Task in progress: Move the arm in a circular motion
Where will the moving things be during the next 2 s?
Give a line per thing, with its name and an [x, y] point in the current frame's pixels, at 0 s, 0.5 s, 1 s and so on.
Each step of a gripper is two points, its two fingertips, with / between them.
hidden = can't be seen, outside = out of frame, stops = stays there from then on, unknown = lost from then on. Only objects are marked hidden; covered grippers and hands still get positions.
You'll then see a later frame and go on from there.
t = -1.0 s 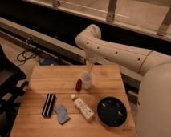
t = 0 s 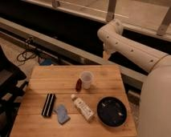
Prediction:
robot's right gripper: [106, 60]/[119, 51] [111, 63]/[125, 53] [108, 69]/[122, 59] [103, 71]/[116, 60] [99, 73]/[113, 61]

